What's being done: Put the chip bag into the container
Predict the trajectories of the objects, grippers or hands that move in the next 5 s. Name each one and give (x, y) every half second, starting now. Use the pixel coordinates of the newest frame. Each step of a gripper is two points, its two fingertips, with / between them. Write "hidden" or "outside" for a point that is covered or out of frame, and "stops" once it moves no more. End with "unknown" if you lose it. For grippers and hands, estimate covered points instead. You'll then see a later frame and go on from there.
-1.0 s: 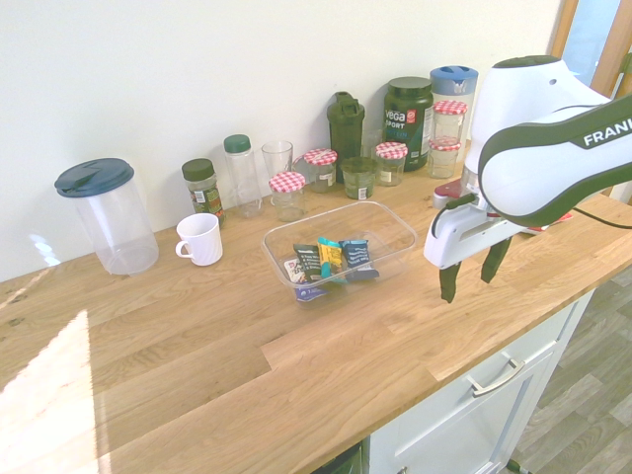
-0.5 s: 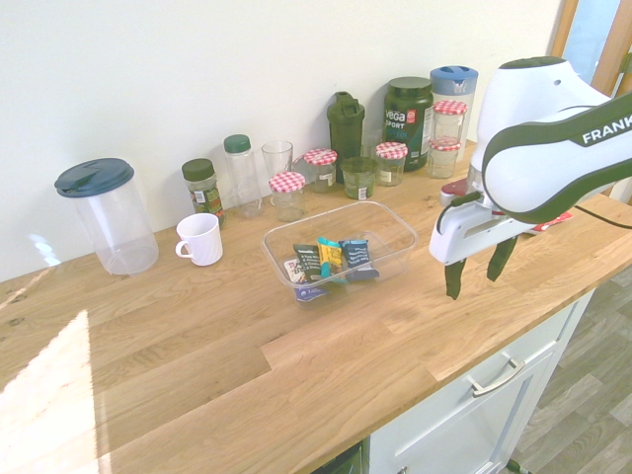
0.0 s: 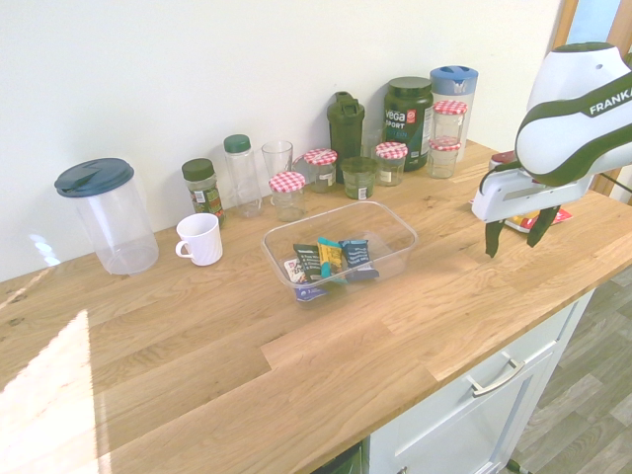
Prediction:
red and white chip bag: (520, 210) (520, 210) (520, 210) (519, 210) (514, 208) (505, 204) (481, 195) (436, 185) (377, 187) (341, 220) (336, 236)
robot gripper: (492, 257)/(531, 247) (518, 230)/(559, 221) (515, 238)/(553, 228) (516, 236)/(550, 227) (521, 232)/(539, 227) (518, 225)/(524, 222) (504, 206)/(507, 205) (462, 177)/(466, 176) (399, 175)/(404, 173) (366, 214)/(371, 213) (367, 235)/(371, 234)

